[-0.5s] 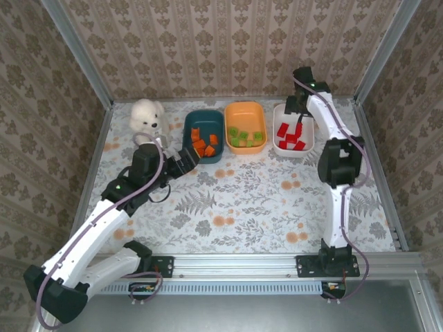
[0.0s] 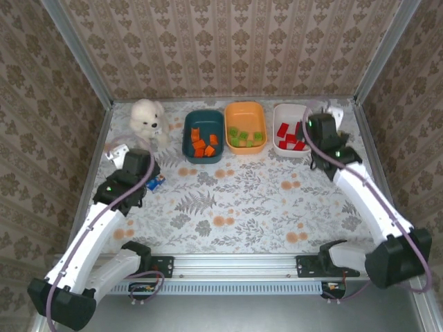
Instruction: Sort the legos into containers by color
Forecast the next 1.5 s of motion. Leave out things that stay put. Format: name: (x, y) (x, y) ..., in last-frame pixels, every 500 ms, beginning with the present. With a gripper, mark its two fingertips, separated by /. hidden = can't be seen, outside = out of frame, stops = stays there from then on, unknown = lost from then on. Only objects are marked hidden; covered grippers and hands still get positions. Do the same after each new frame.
robot's left gripper: (121, 175)/(146, 161) (124, 176)/(149, 172) (128, 157)/(151, 154) (129, 161)/(153, 159)
robot's right gripper: (307, 126)/(335, 134) (305, 167)/(331, 170) (303, 155)/(328, 157) (303, 154)/(327, 157)

